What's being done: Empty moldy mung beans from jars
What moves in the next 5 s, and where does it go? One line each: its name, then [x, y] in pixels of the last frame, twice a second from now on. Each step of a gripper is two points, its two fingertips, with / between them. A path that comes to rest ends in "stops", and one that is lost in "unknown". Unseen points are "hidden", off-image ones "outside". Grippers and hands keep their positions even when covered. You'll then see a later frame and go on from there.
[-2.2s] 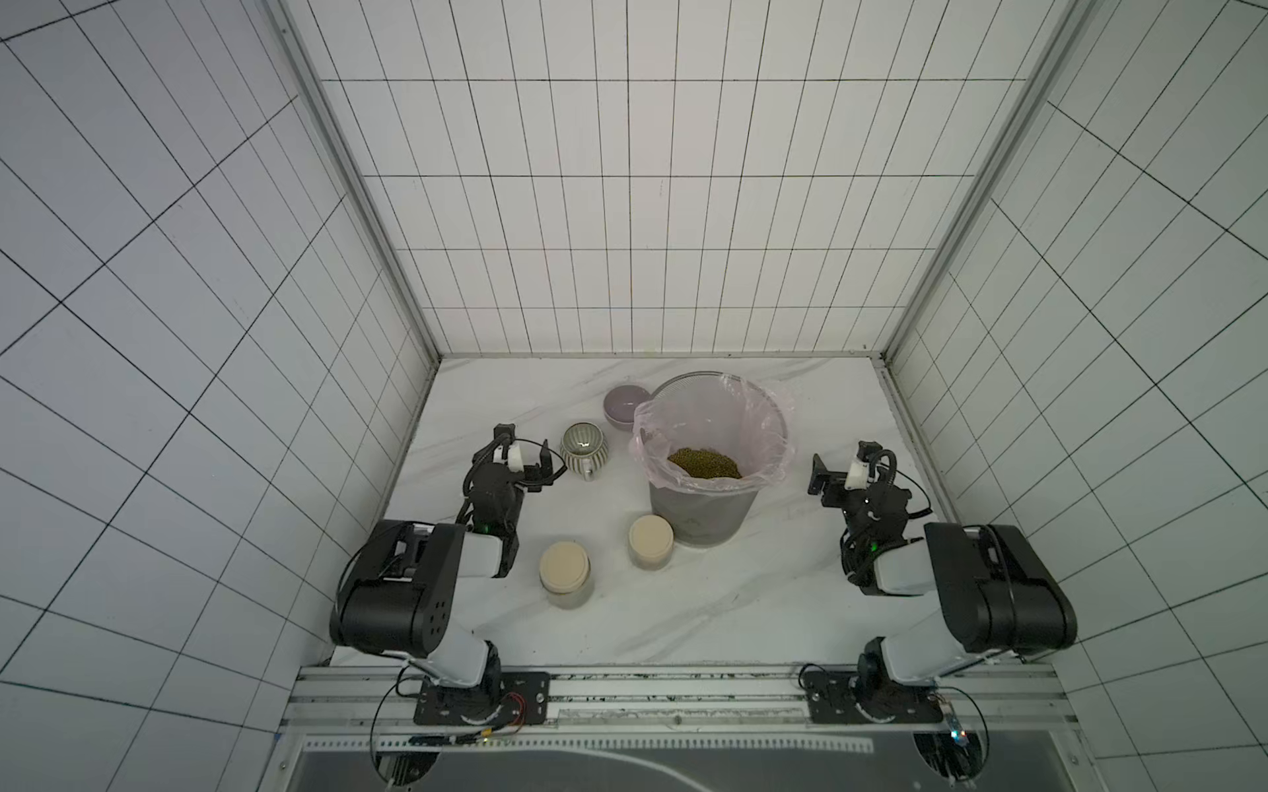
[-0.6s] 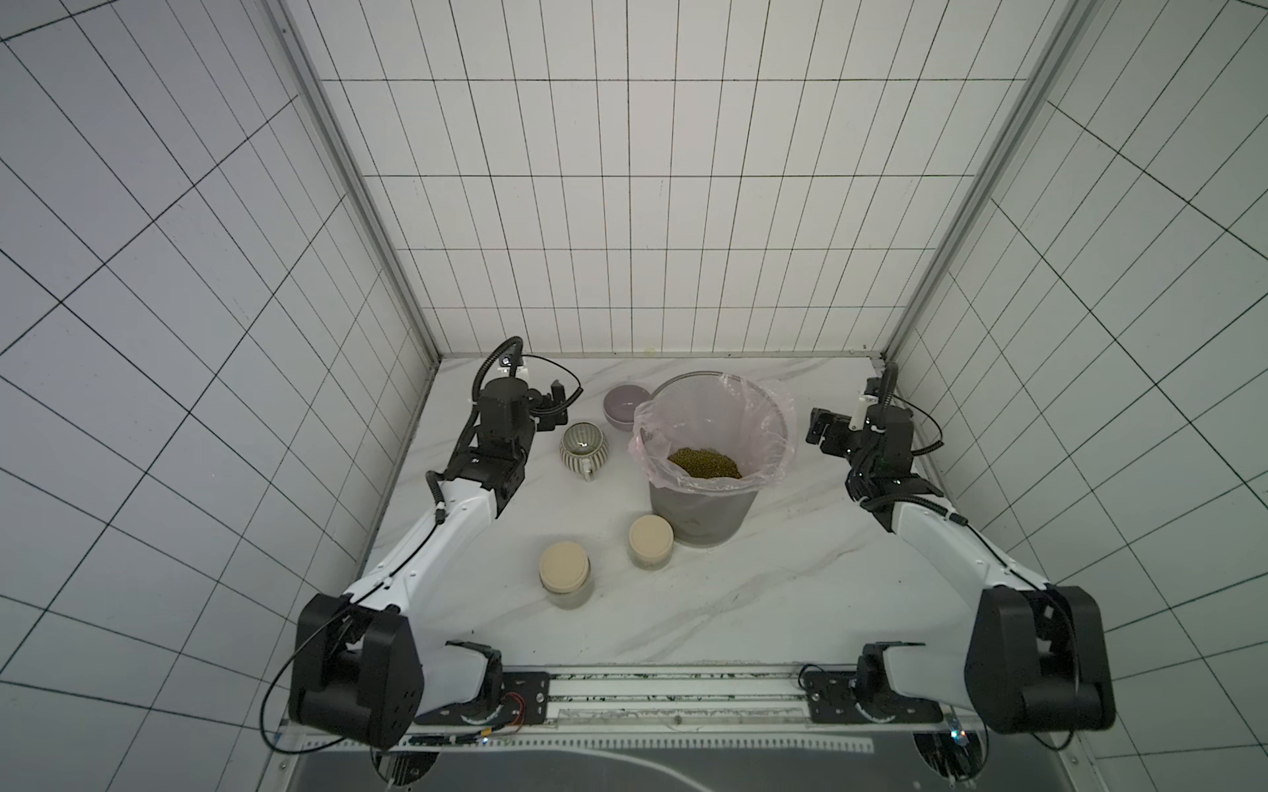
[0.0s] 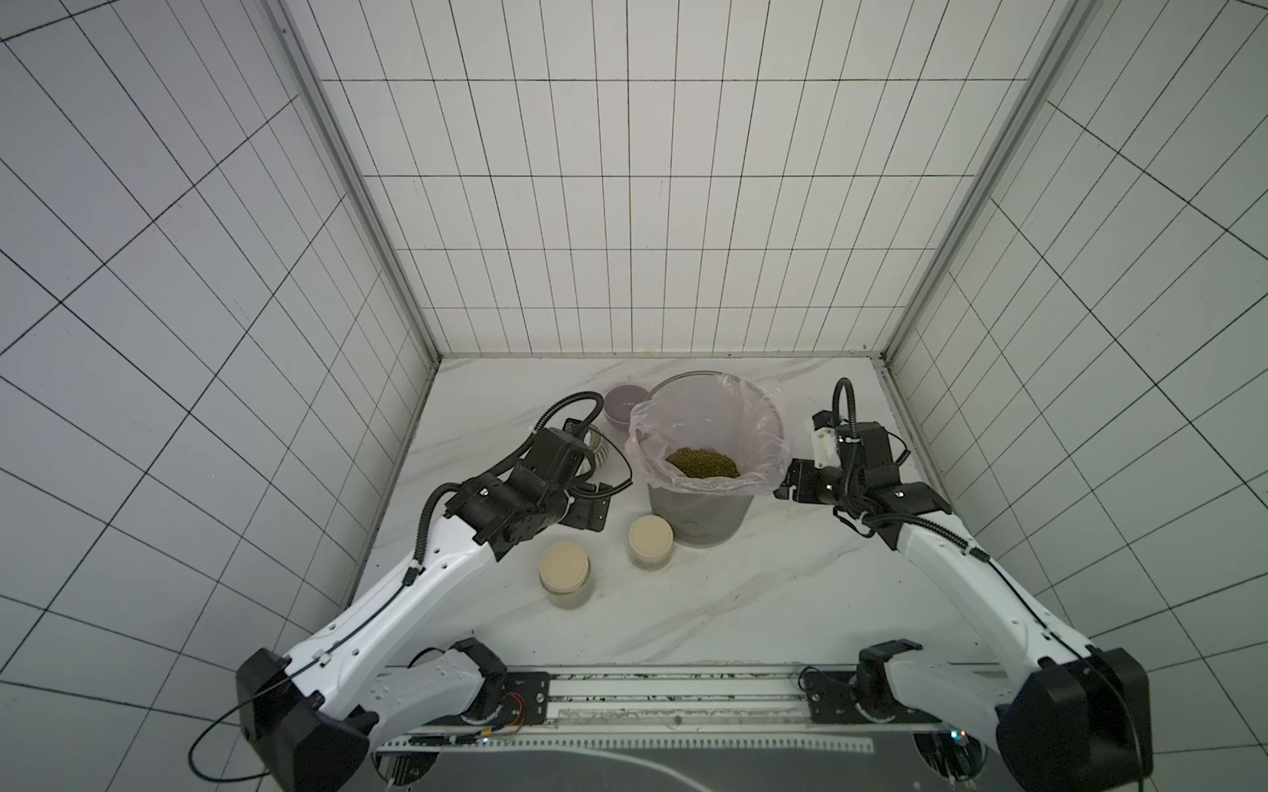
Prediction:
mesh trash bin with pink liner: [703, 455] [685, 453] [688, 426] [685, 424] [684, 424] [684, 424] [690, 419] [707, 406] [721, 396] stops
small jar with beige lid: [650, 541] [640, 548] [640, 548] [640, 548] [640, 548] [642, 547] [653, 539] [670, 527] [684, 518] [685, 519] [719, 539]
large glass jar of mung beans: [567, 576] [567, 576] [567, 576] [567, 576] [567, 576] [566, 576] [570, 573] [584, 565] [594, 558] stops
beige jar lid: [563, 566] [563, 566] [563, 566] [563, 566] [563, 566] [562, 566] [566, 563] [581, 556] [592, 550] stops
robot's left gripper: [554, 487]/[606, 500] [595, 484]/[643, 500] [617, 458]/[663, 475] [548, 504]/[603, 510] [529, 565]/[584, 563] [534, 570]/[586, 567] [545, 568]/[593, 569] [566, 555]/[611, 562] [577, 545]/[620, 552] stops
robot's right gripper: [761, 474]/[801, 477] [729, 498]/[763, 500] [731, 476]/[764, 480] [702, 521]/[735, 512] [629, 562]/[665, 535] [618, 558]/[657, 530] [657, 550]/[693, 527] [720, 537]/[760, 527] [676, 522]/[712, 506] [641, 503]/[666, 488] [679, 525]/[702, 510]

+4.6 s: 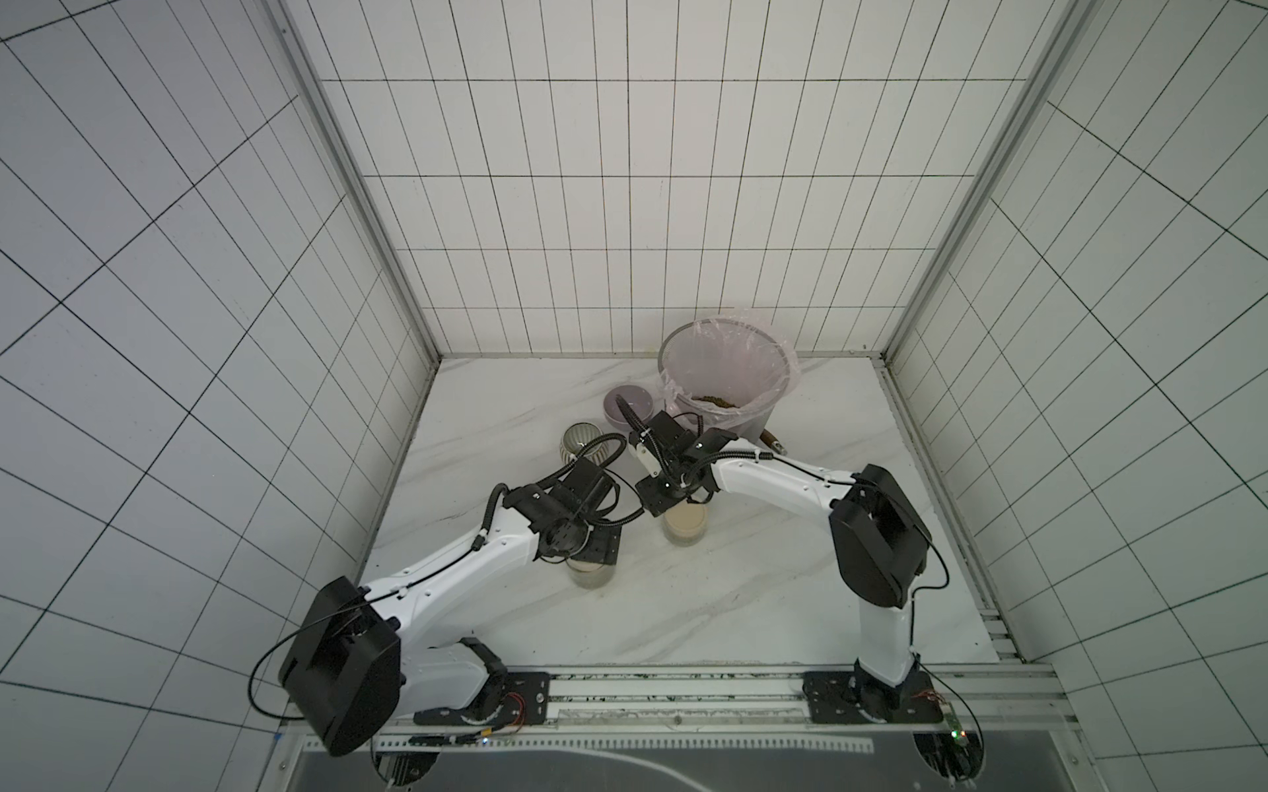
small jar with beige lid: [685, 519] [728, 544] [745, 554] stops
large glass jar of mung beans: [590, 556] [596, 554] [607, 548] [619, 543] [627, 542] [631, 544] [630, 546] [628, 546] [630, 542] [638, 526] [635, 530]
beige jar lid: [588, 548] [594, 544] [605, 538] [616, 531] [619, 528] [619, 530] [616, 534] [611, 537] [612, 530] [620, 513] [620, 515]
robot's left gripper: [571, 544]/[615, 550] [572, 543]/[616, 548] [597, 532]/[639, 537] [602, 528]/[643, 532] [609, 528]/[648, 525] [613, 533]/[650, 526] [610, 540]/[645, 528] [605, 539]/[639, 525] [608, 537]/[640, 520] [617, 515]/[649, 500] [619, 514]/[651, 497]
robot's right gripper: [643, 504]/[665, 490] [696, 529]/[719, 515] [676, 521]/[705, 503] [654, 564]/[676, 527] [632, 570]/[650, 527] [620, 563]/[637, 519] [615, 567]/[632, 522] [618, 572]/[632, 529] [621, 569]/[633, 531] [629, 546]/[651, 509] [634, 545]/[656, 504]

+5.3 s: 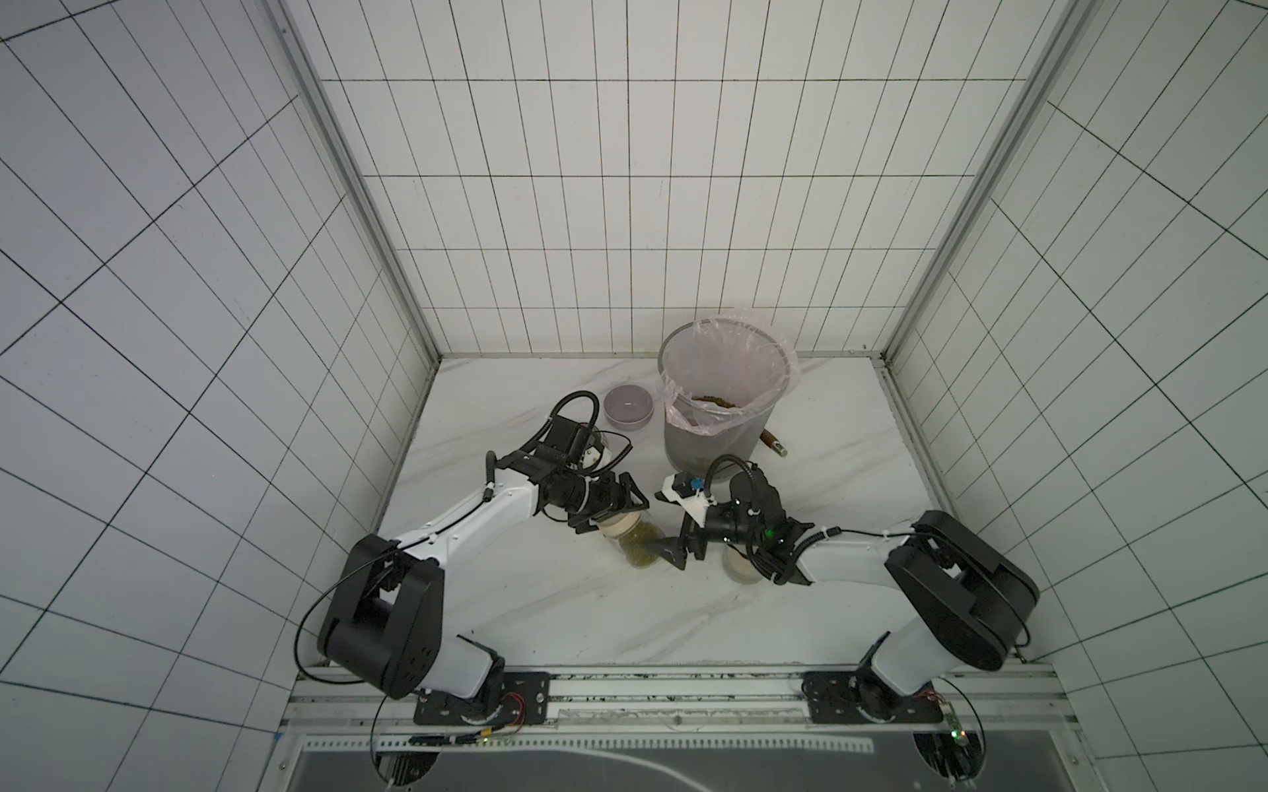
large glass jar of mung beans: [632, 535] [637, 528] [647, 515] [657, 509] [666, 512] [677, 510] stops
beige jar lid: [618, 519] [621, 515] [629, 502] [640, 492] [651, 492] [663, 487] stops
robot's left gripper: [615, 523]/[648, 507] [621, 516]/[653, 501] [627, 506]/[659, 490] [637, 490]/[671, 479] [634, 462]/[663, 461] [645, 459]/[661, 477] [655, 476]/[667, 498] [663, 480]/[677, 504] [648, 467]/[668, 489] [657, 473]/[668, 495] [662, 477]/[675, 500]
robot's right gripper: [641, 542]/[656, 497] [635, 549]/[643, 508] [635, 539]/[644, 504] [646, 540]/[655, 508] [657, 533]/[664, 507] [669, 534]/[673, 506] stops

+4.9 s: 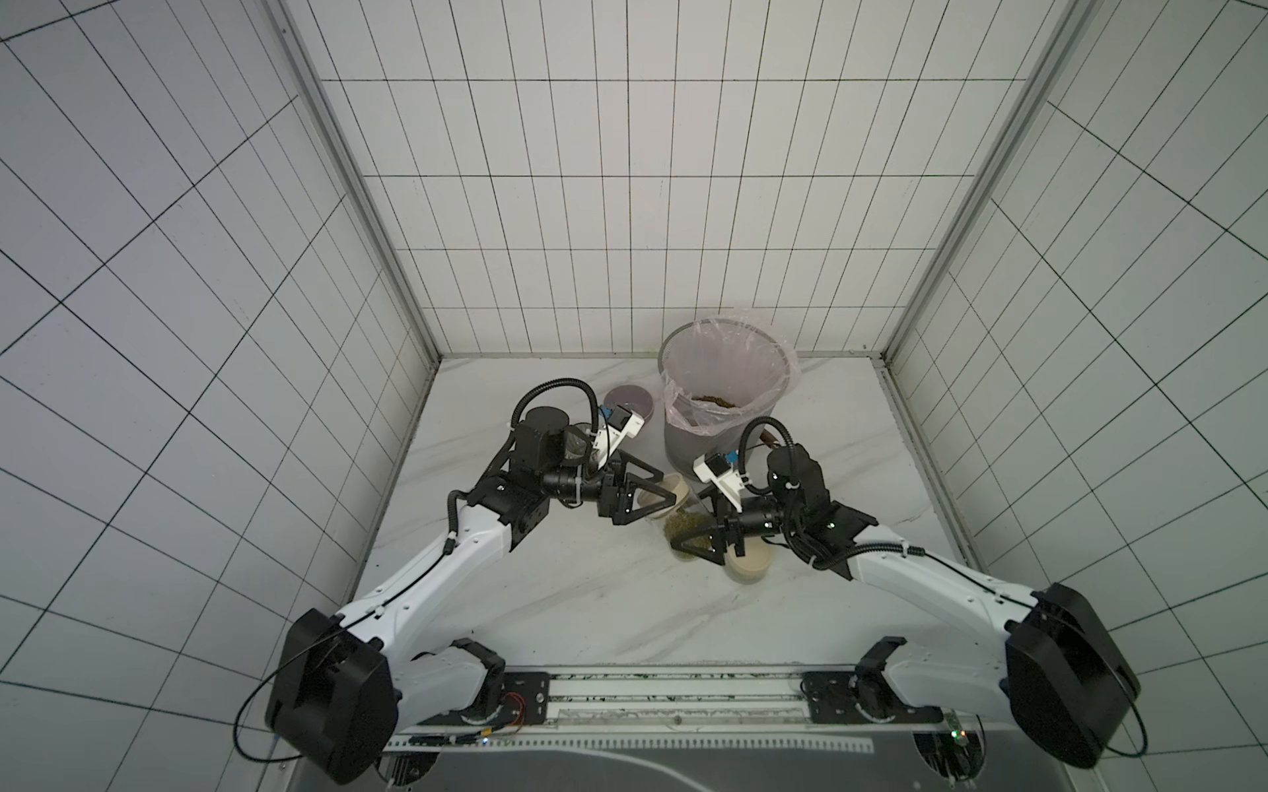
large glass jar of mung beans: [682, 515] [678, 515] [676, 515] [678, 511] [678, 509] [678, 505] [673, 497] [669, 495] [664, 500] [665, 488] [677, 461]
beige jar lid: [666, 493] [662, 493] [660, 493] [660, 487] [661, 487] [662, 483] [657, 477] [651, 475] [643, 480] [648, 470] [663, 436]
robot's left gripper: [663, 477]/[674, 500] [650, 466]/[673, 491] [657, 474]/[676, 495] [660, 479]/[677, 495] [659, 478]/[674, 491] [660, 472]/[679, 486] [650, 458]/[677, 465] [642, 474]/[675, 466] [635, 480]/[678, 464] [618, 433]/[655, 422] [628, 414]/[652, 436]
robot's right gripper: [670, 543]/[675, 513] [667, 542]/[672, 510] [665, 544]/[670, 510] [665, 538]/[673, 502] [666, 540]/[675, 503] [663, 532]/[677, 494] [656, 512]/[676, 470] [656, 513]/[680, 467] [650, 515]/[674, 468] [644, 525]/[663, 478] [667, 479]/[676, 448]

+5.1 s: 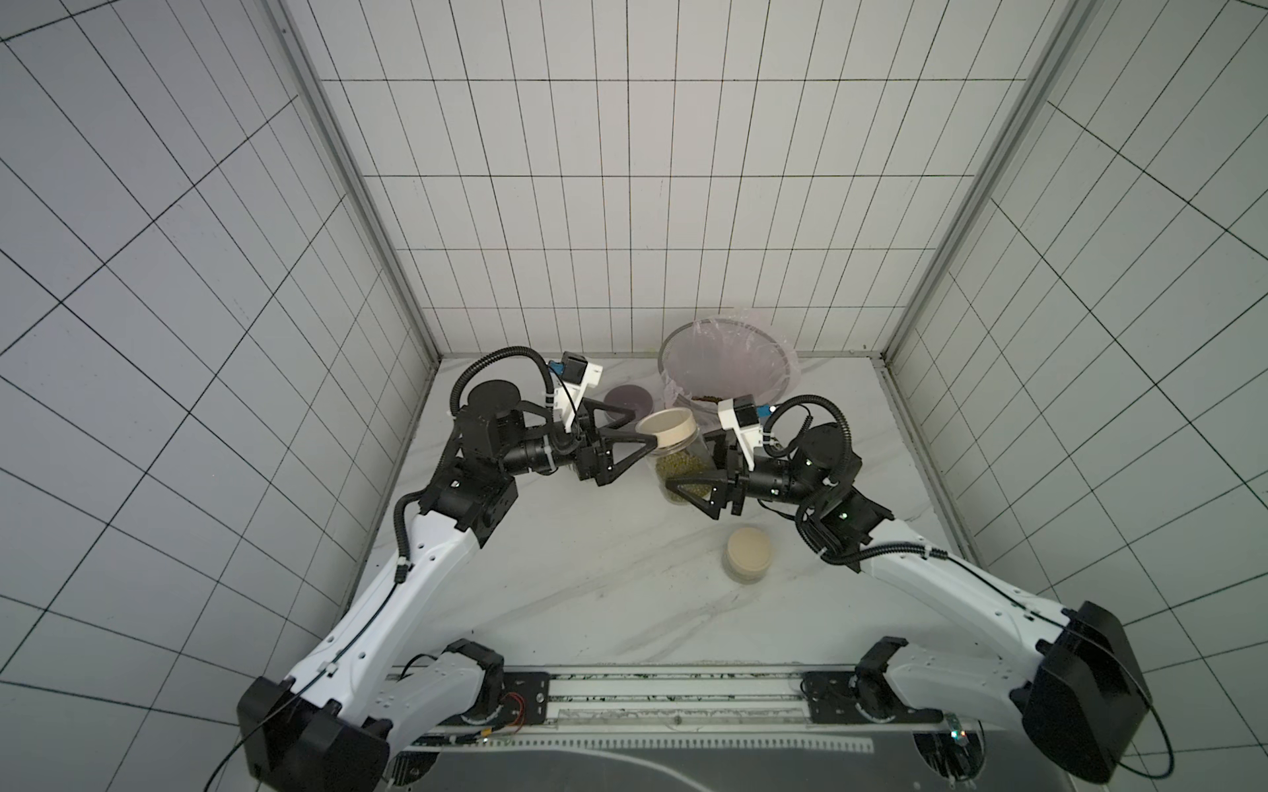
large glass jar of mung beans: [680, 455] [676, 457] [677, 455] [679, 453] [681, 448] [682, 445] [681, 452] [683, 465] [710, 445] [733, 377] [741, 350]
beige jar lid: [666, 428] [662, 430] [663, 427] [665, 425] [667, 422] [665, 421] [655, 419] [642, 406] [625, 477] [629, 518] [631, 524]
robot's left gripper: [634, 414]/[654, 440] [656, 413]/[663, 446] [666, 418]/[669, 447] [668, 419]/[670, 443] [667, 415]/[680, 433] [659, 411]/[684, 421] [650, 416]/[681, 414] [635, 413]/[668, 406] [608, 469]/[642, 471] [620, 512]/[652, 520] [615, 516]/[653, 528]
robot's right gripper: [667, 478]/[673, 446] [666, 481]/[667, 449] [666, 482]/[665, 449] [665, 484]/[666, 448] [663, 477]/[677, 438] [661, 467]/[688, 424] [658, 478]/[686, 432] [662, 484]/[691, 437] [688, 468]/[721, 429] [709, 393]/[744, 365] [716, 361]/[751, 340]

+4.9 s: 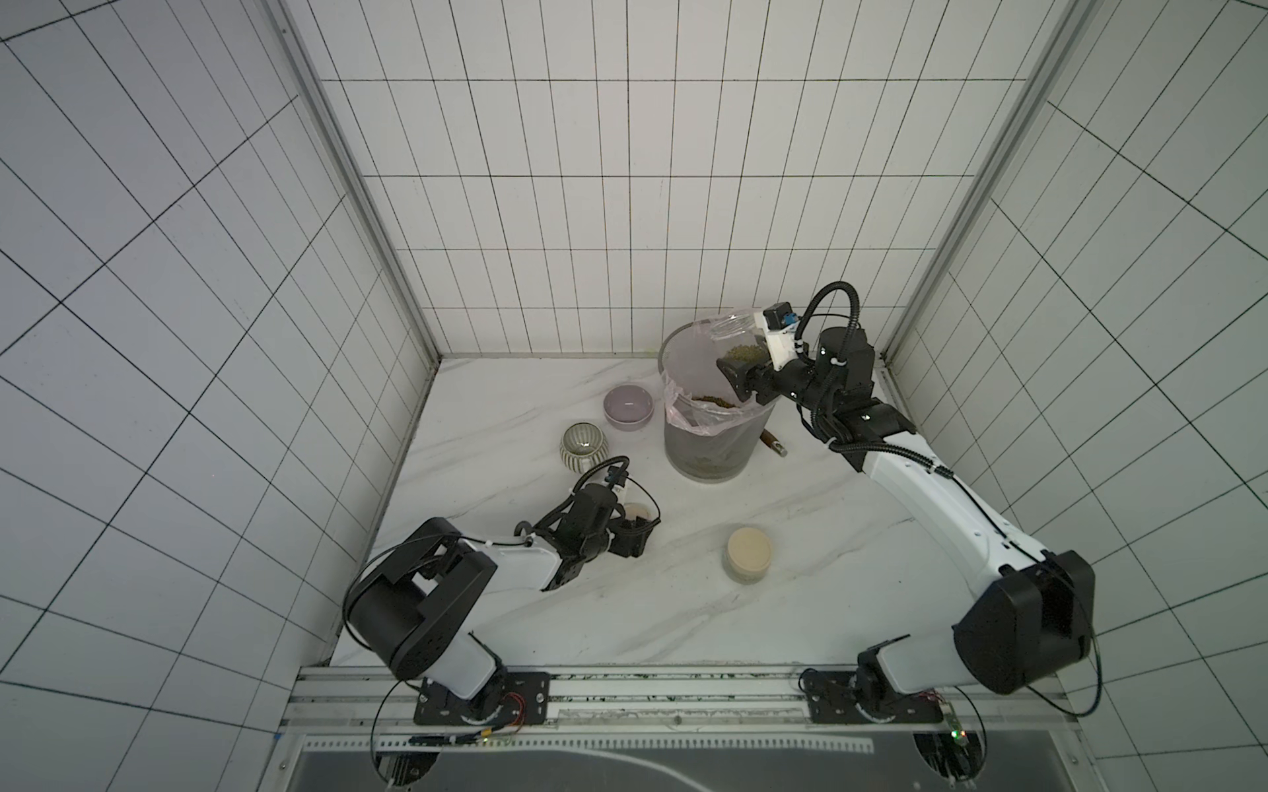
large glass jar of mung beans: [741, 350] [741, 349] [737, 352] [732, 358] [722, 370] [716, 371] [715, 369] [718, 367] [719, 360] [726, 353] [733, 348]
robot's left gripper: [618, 517]/[651, 527] [610, 494]/[653, 510] [650, 336]/[683, 359] [703, 309]/[720, 339] [723, 345]/[733, 368] [721, 358]/[728, 371] [726, 355]/[729, 362] [731, 352]/[734, 357] [723, 354]/[724, 355] [730, 345]/[731, 346] [738, 333]/[739, 333]
robot's right gripper: [718, 361]/[754, 339] [721, 358]/[757, 334] [720, 368]/[752, 340] [713, 373]/[741, 342] [711, 382]/[738, 345] [708, 385]/[736, 343] [710, 379]/[739, 338] [714, 377]/[744, 336] [729, 357]/[772, 319] [761, 312]/[802, 302] [768, 285]/[776, 321]

